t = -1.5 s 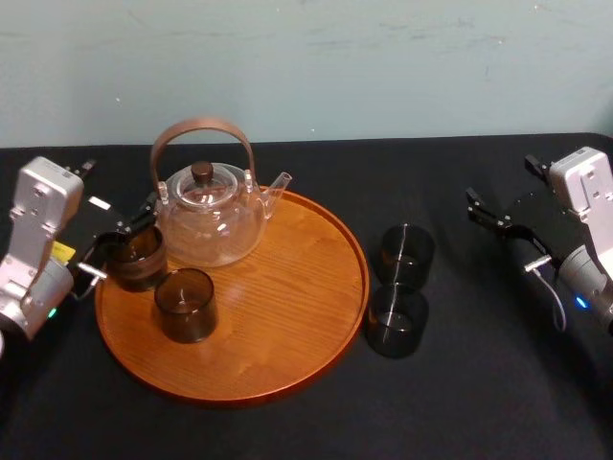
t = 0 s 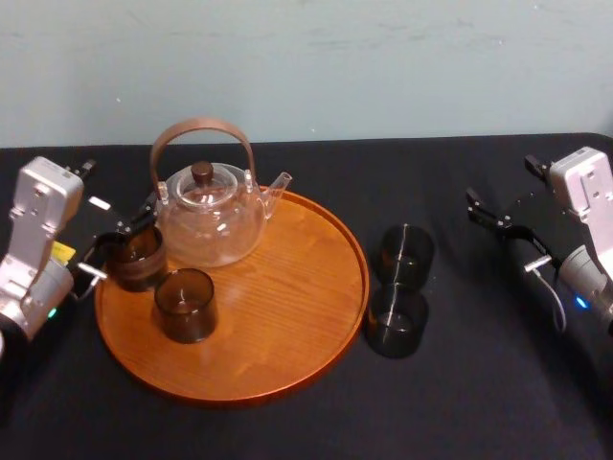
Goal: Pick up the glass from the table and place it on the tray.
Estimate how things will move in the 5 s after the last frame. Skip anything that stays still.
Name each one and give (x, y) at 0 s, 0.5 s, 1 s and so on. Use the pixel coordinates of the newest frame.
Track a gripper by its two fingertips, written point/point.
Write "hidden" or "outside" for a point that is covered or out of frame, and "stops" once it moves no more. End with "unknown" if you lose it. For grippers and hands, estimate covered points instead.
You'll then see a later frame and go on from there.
robot's right gripper: (472, 186)/(527, 158) (473, 207)/(527, 175) (453, 266)/(505, 228) (416, 313)/(464, 272) (397, 321)/(444, 280) (398, 325)/(444, 285) (397, 336)/(442, 297) (395, 333)/(439, 297) (381, 324)/(425, 289) (370, 324)/(412, 290) (365, 323)/(407, 289)

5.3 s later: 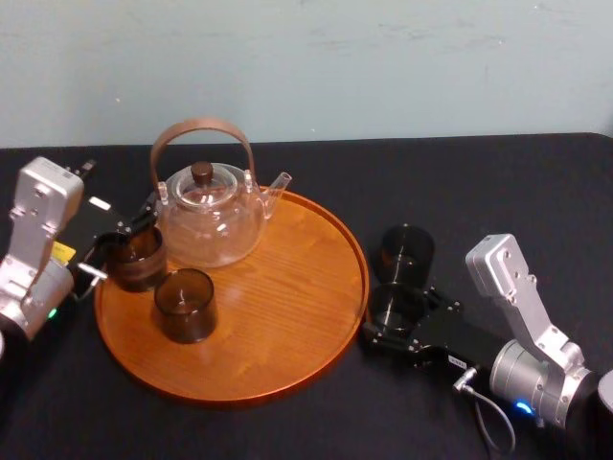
smoky brown glass: (397, 321) (397, 321) (355, 320) (316, 319) (285, 316) (282, 323) (282, 326) stops
robot's right gripper: (366, 321)/(405, 290) (367, 320)/(405, 289) (334, 324)/(371, 286) (286, 325)/(322, 284) (256, 321)/(292, 280) (252, 327)/(287, 287) (252, 330)/(287, 291) (251, 332)/(289, 288) (259, 309)/(299, 263) (319, 303)/(360, 258) (396, 294)/(440, 260)

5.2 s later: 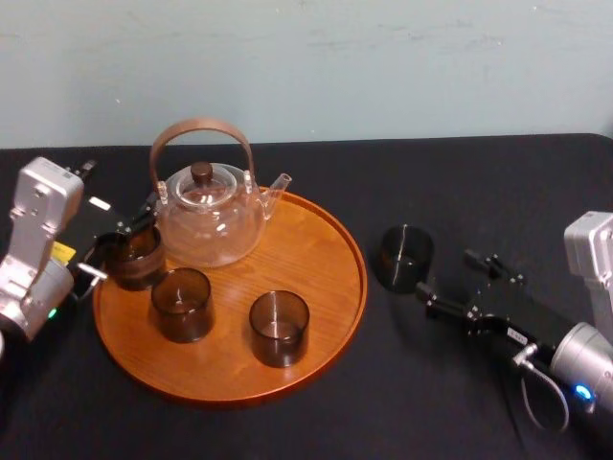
smoky brown glass: (404, 259) (404, 259) (404, 259) (403, 259) (402, 259) (402, 260) (401, 260) (401, 259) (397, 250) (369, 246) (334, 246)
robot's right gripper: (419, 282)/(464, 253) (415, 267)/(459, 243) (393, 269)/(435, 243) (380, 262)/(421, 236) (374, 259)/(415, 233) (376, 258)/(413, 234) (376, 258)/(413, 234) (376, 258)/(413, 234) (373, 246)/(410, 221) (343, 244)/(379, 214) (304, 247)/(338, 216)

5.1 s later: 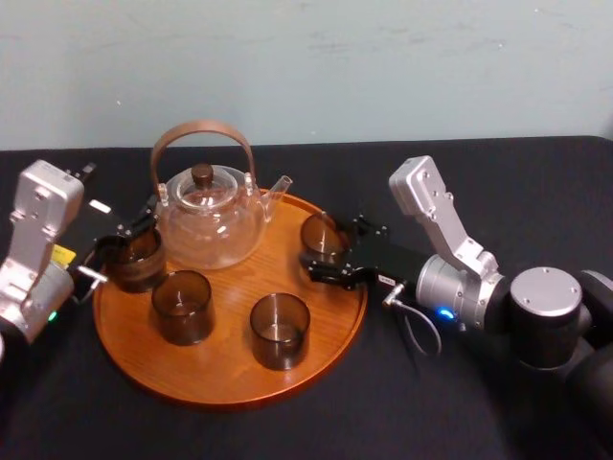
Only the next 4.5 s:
smoky brown glass: (327, 246) (320, 253) (318, 260) stops
robot's right gripper: (301, 248)/(334, 216) (294, 257)/(327, 225) (292, 263)/(325, 231) (293, 262)/(326, 230) (292, 264)/(328, 229) (293, 257)/(329, 222) (295, 235)/(333, 198) (321, 213)/(363, 174) (397, 208)/(444, 176) (438, 212)/(489, 184)

